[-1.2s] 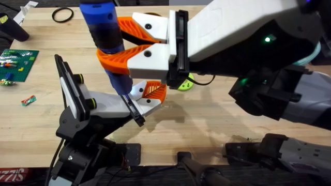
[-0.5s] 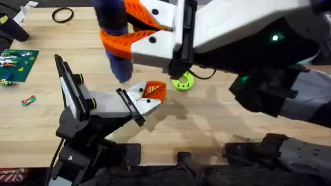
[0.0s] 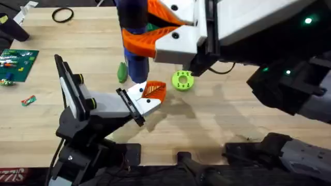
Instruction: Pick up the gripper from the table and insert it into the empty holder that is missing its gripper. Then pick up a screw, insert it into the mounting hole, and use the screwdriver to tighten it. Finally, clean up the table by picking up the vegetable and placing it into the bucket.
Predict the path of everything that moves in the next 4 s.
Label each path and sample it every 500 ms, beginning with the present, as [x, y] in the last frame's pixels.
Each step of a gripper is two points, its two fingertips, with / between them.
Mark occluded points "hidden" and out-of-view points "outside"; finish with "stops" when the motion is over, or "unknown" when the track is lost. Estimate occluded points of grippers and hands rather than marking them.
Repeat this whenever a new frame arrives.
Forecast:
blue electric screwdriver: [134, 28] [134, 31] [133, 34] [132, 36] [132, 37] [130, 38] [130, 40] stops
right gripper: [123, 33]/[132, 4] [123, 36]/[130, 8] [122, 39]/[129, 12] [122, 41]/[128, 15] [121, 41]/[127, 15] [120, 42]/[126, 16] [119, 44]/[125, 18] stops

